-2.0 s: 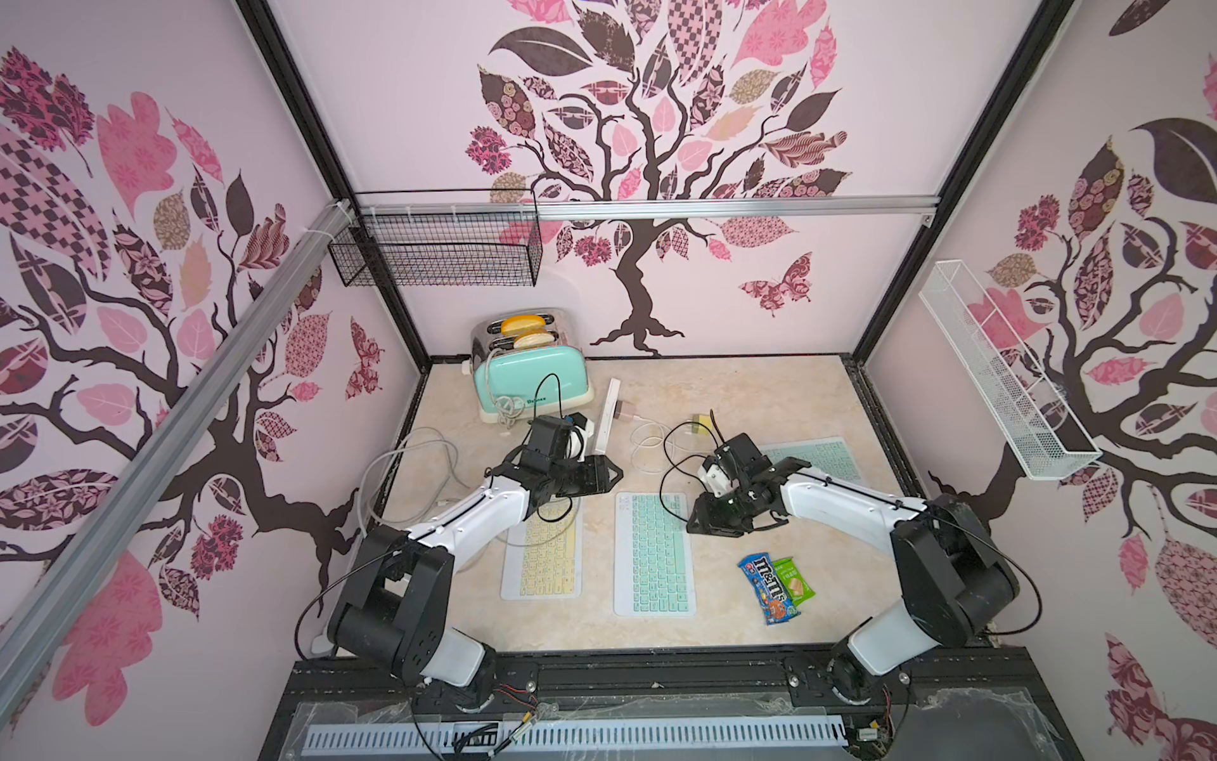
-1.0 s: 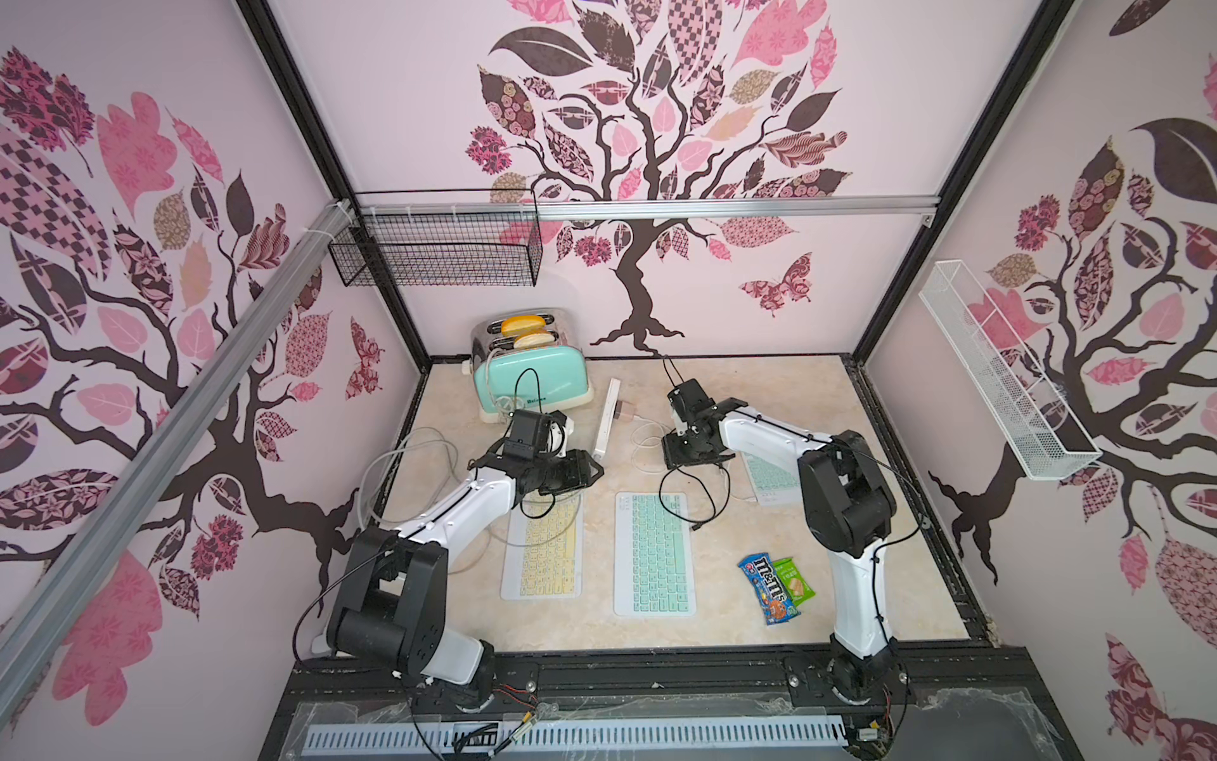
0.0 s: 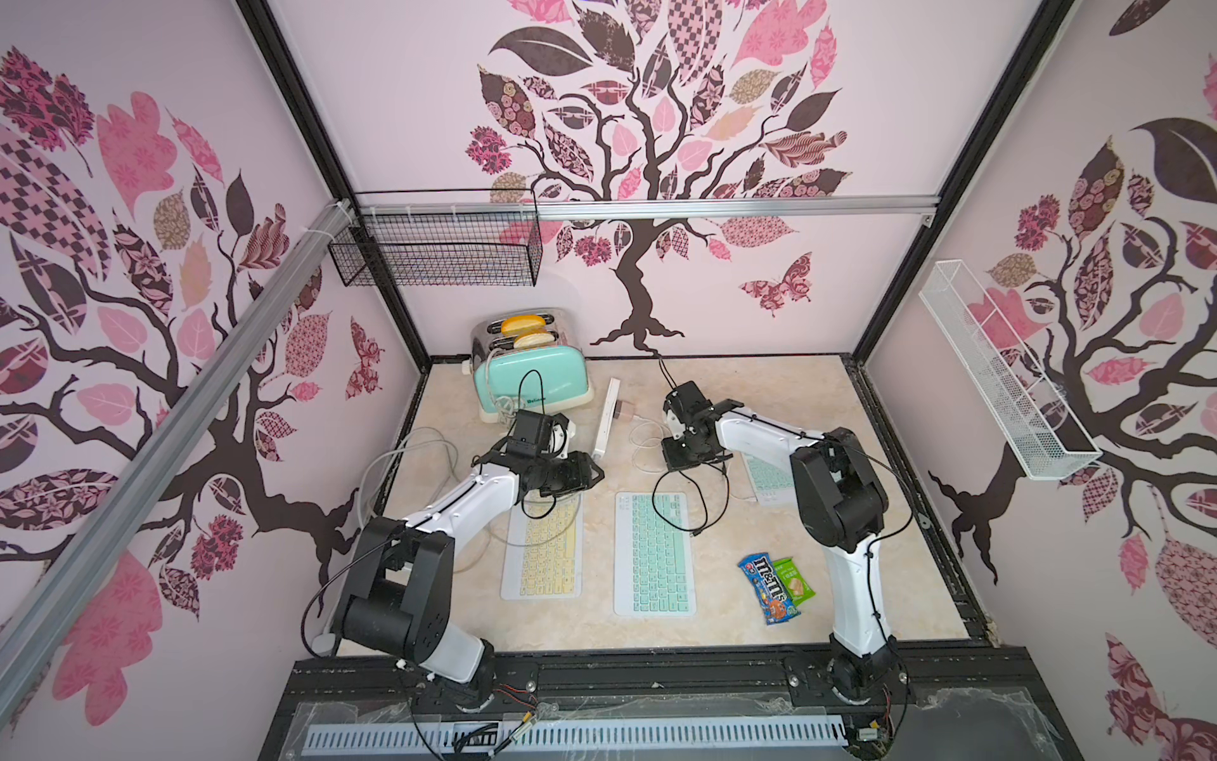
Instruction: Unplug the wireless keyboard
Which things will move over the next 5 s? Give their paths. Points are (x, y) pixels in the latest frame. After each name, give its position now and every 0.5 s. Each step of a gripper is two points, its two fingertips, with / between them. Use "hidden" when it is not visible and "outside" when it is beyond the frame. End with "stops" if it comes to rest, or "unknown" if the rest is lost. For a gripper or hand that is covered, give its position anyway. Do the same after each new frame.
black cable: (690, 497) (696, 512) (675, 498) (688, 524) (698, 544) (698, 542) stops
robot's left gripper: (586, 481)/(604, 476) (588, 476)/(605, 471) (584, 473)/(602, 467) (583, 448)/(604, 444) (587, 435)/(612, 440) (594, 436)/(603, 437) (596, 439)/(606, 436) (605, 436)/(613, 430) (605, 439)/(614, 433) stops
robot's right gripper: (673, 463)/(674, 463) (682, 470)/(683, 470) (664, 457)/(665, 457) (687, 509)/(688, 509) (686, 505)/(711, 500) (670, 486)/(696, 485) (626, 470)/(648, 478) (613, 454)/(629, 461) (605, 455)/(611, 459) (631, 441)/(646, 450) (625, 393)/(641, 407)

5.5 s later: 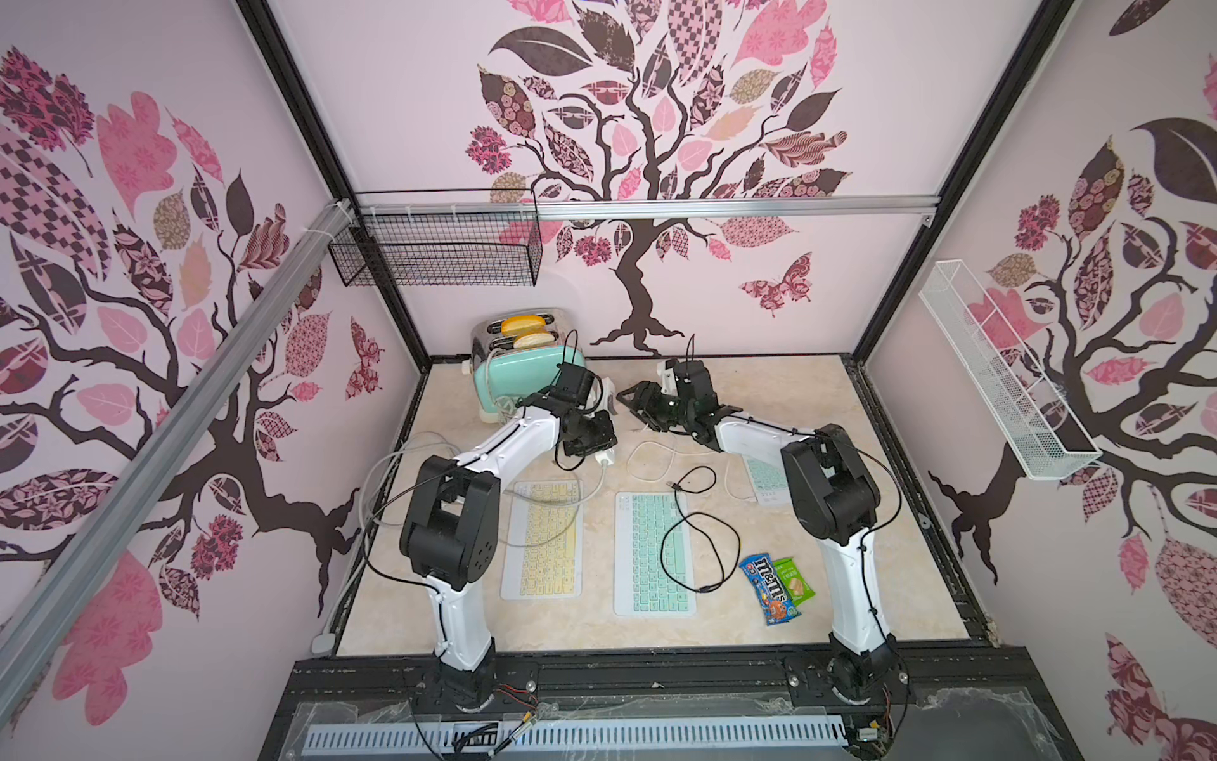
white power strip: (603, 422) (603, 422) (604, 418) (605, 404) (601, 388) (601, 384) (602, 389) (600, 387) (583, 374) (616, 405) (616, 443)
pink USB charger: (618, 405) (619, 405) (621, 401) (623, 387) (622, 372) (622, 369) (623, 374) (629, 379) (653, 374) (725, 353) (734, 372)
thin white cable: (671, 451) (671, 452) (671, 453) (668, 451) (666, 445) (666, 444) (666, 446) (670, 447) (682, 443) (710, 426) (713, 434)
robot's left gripper: (605, 445)/(614, 442) (601, 446)/(611, 444) (594, 431)/(619, 422) (595, 422)/(613, 407) (608, 410)/(615, 400) (608, 406)/(613, 396) (607, 408)/(612, 397) (602, 407)/(608, 396) (587, 392)/(595, 382) (608, 436)/(622, 433) (608, 459)/(622, 456)
robot's right gripper: (616, 396)/(629, 409) (614, 399)/(619, 405) (621, 397)/(626, 403) (622, 379)/(624, 386) (620, 365)/(622, 372) (621, 362)/(622, 370) (624, 364)/(625, 371) (633, 367)/(635, 374) (666, 373)/(669, 380) (736, 344)/(742, 350) (736, 367)/(743, 373)

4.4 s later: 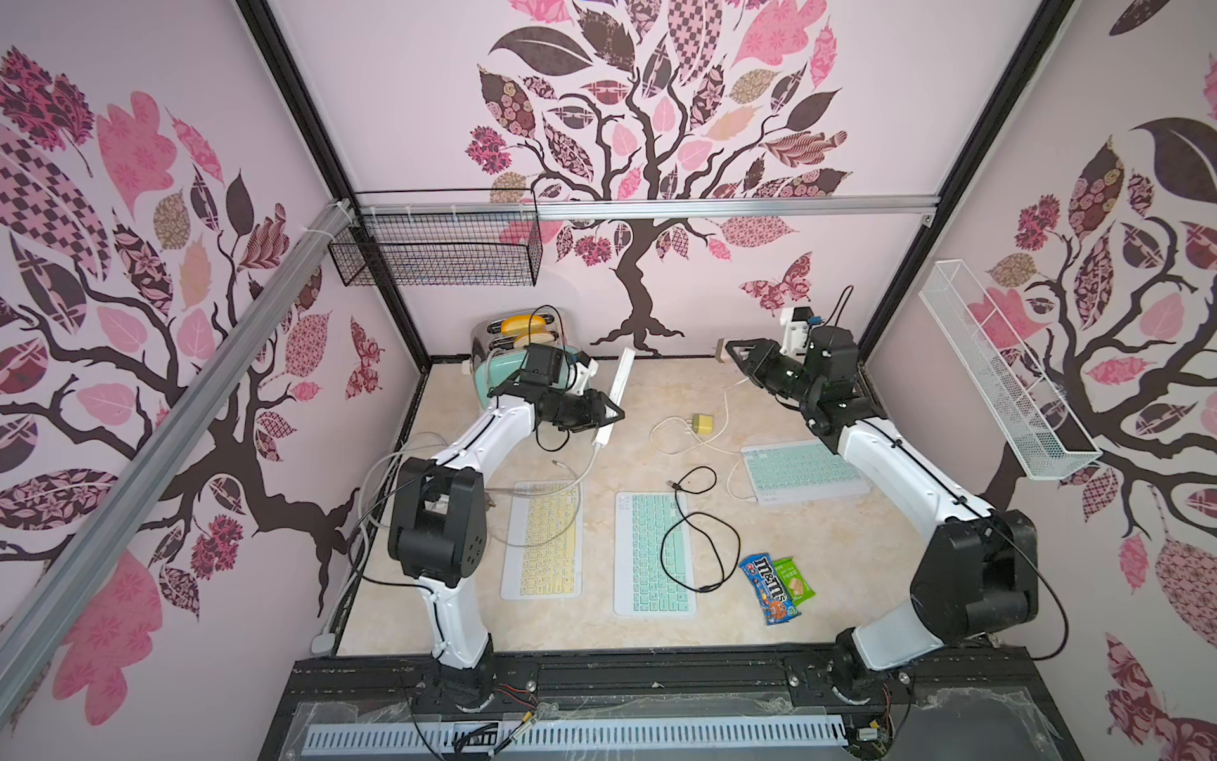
white power strip: (616, 396) (616, 443) (617, 444) (619, 445) (618, 444) (610, 438) stops
pink USB charger: (723, 350) (734, 367) (730, 381) (725, 392) (720, 404) (719, 418) (696, 434) (666, 451) (652, 470) stops
thin white cable: (709, 424) (713, 434) (713, 437) (713, 440) (713, 444) (713, 447) (707, 449) (704, 451) (704, 459) stops
robot's left gripper: (606, 419)/(620, 415) (606, 462)/(620, 458) (603, 456)/(622, 452) (597, 441)/(622, 445) (609, 441)/(635, 453) (590, 439)/(613, 447) (603, 421)/(628, 428) (614, 427)/(637, 435) (612, 441)/(635, 452) (645, 450)/(664, 468) (648, 465)/(662, 482)
robot's right gripper: (729, 345)/(734, 351) (737, 362)/(744, 367) (728, 390)/(735, 396) (724, 395)/(731, 400) (724, 400)/(731, 405) (726, 409)/(733, 414) (696, 429)/(704, 433) (667, 445)/(674, 449) (648, 459)/(670, 468) (685, 419)/(714, 432) (694, 422)/(722, 435)

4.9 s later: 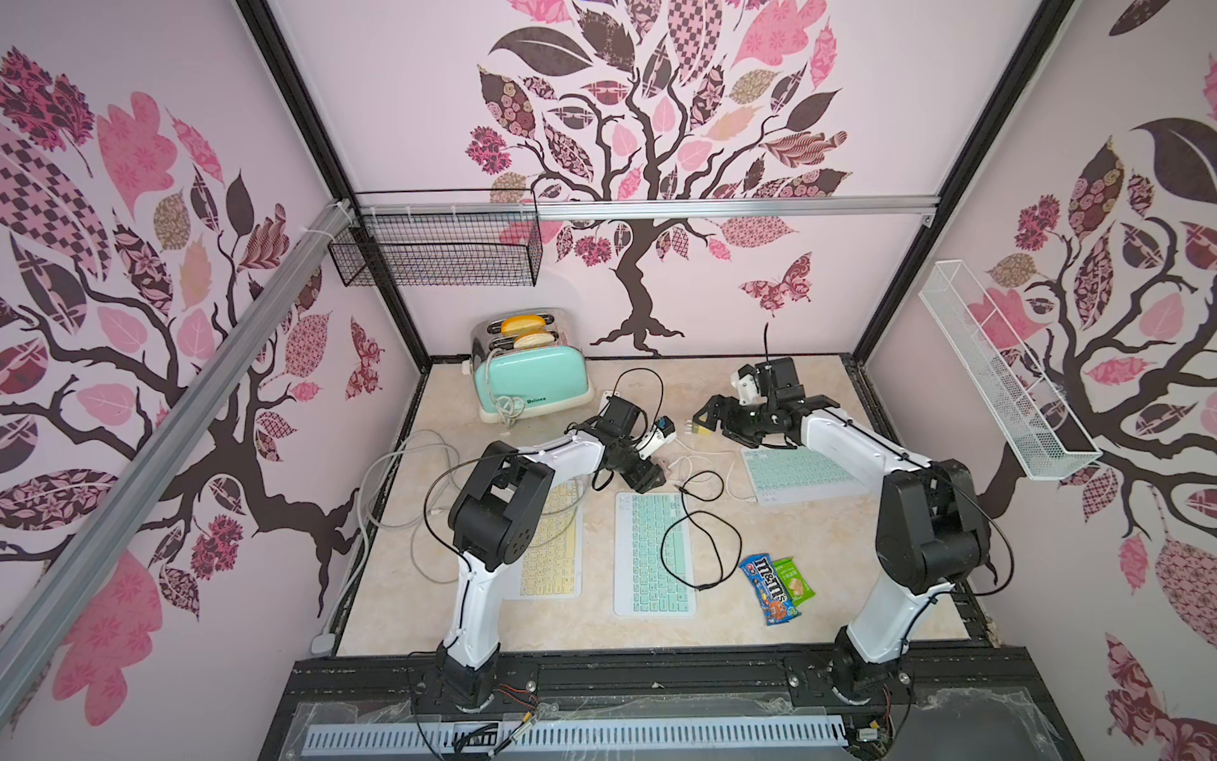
robot's right gripper: (694, 419)/(722, 432) (694, 430)/(719, 443) (694, 438)/(716, 449) (661, 469)/(670, 467) (658, 460)/(661, 456) (653, 450)/(653, 447) (653, 453)/(652, 451) (653, 453)/(652, 452) (653, 459)/(651, 457) (652, 456)/(652, 455) (657, 440)/(656, 439)

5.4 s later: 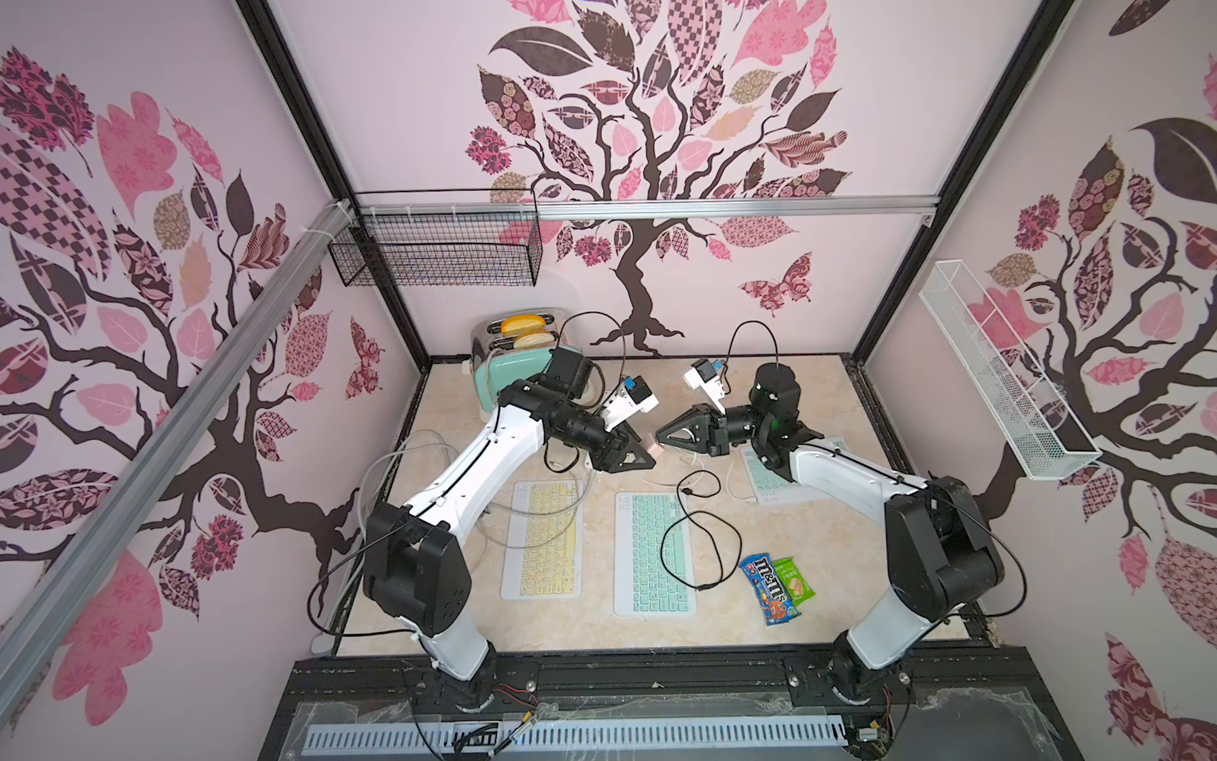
robot's left gripper: (646, 452)/(652, 465) (647, 452)/(653, 465) (649, 446)/(655, 459) (647, 448)/(654, 461) (635, 480)/(642, 491) (628, 444)/(640, 454) (630, 429)/(645, 434) (629, 438)/(646, 443) (627, 433)/(648, 439) (613, 424)/(636, 431) (641, 439)/(661, 449)
robot's right gripper: (660, 436)/(659, 435) (662, 436)/(661, 435) (664, 427)/(663, 426) (664, 429)/(664, 428) (691, 380)/(692, 379) (723, 362)/(724, 362) (742, 372)/(744, 372) (734, 394)/(736, 395) (727, 412)/(729, 413) (714, 423)/(715, 424) (714, 428)/(715, 429)

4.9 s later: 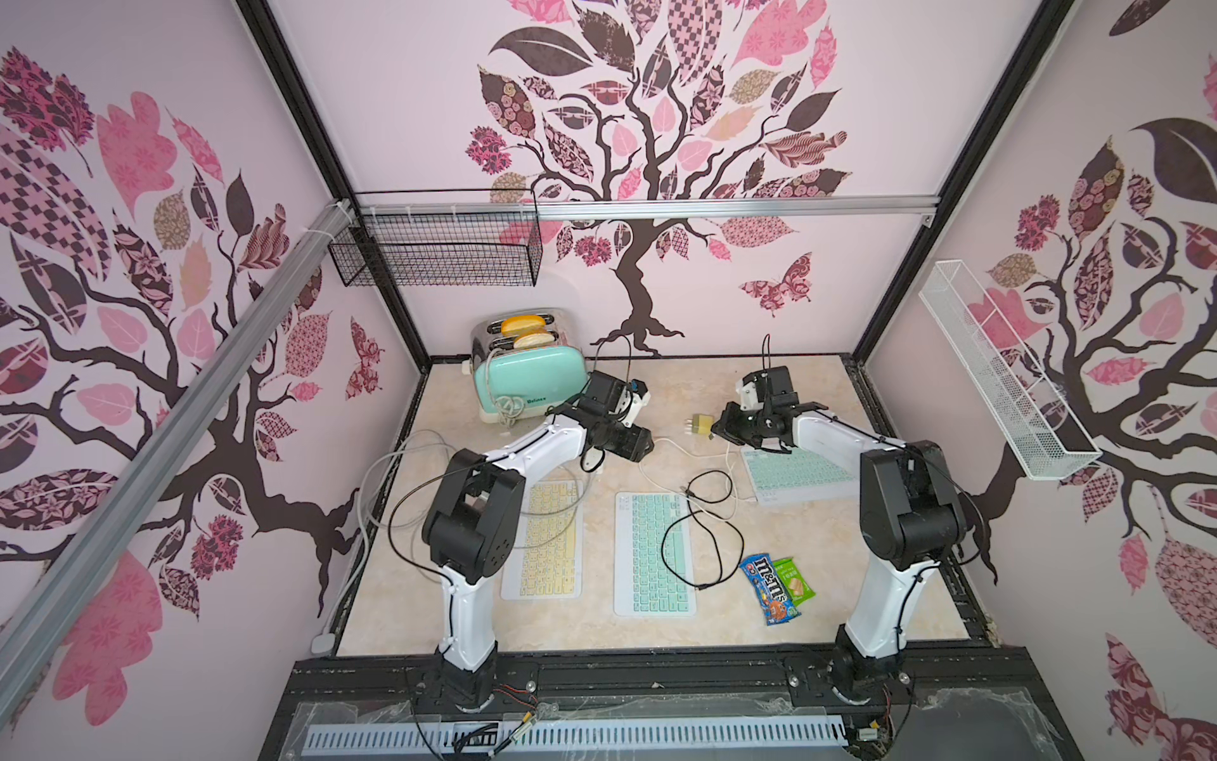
thin white cable: (702, 460) (708, 456) (714, 451) (716, 450) (715, 452) (712, 456) (707, 461) (705, 432) (705, 401) stops
mint green keyboard: (804, 470) (804, 470) (804, 470) (804, 470) (804, 470) (804, 470) (804, 470) (795, 460) (786, 451) stops
robot's left gripper: (631, 439)/(652, 447) (660, 439)/(677, 452) (674, 448)/(675, 449) (678, 433)/(678, 433) (658, 421)/(676, 434) (661, 441)/(671, 451) (672, 435)/(673, 435) (690, 373)/(690, 374) (705, 350)/(706, 351) stops
robot's right gripper: (713, 428)/(714, 429) (720, 413)/(721, 414) (735, 399)/(737, 400) (752, 380)/(753, 381) (746, 391)/(748, 394) (740, 417)/(744, 420) (742, 417)/(748, 423) (756, 428)/(779, 453) (754, 463)/(765, 496) (757, 448)/(756, 478) (771, 448)/(769, 463)

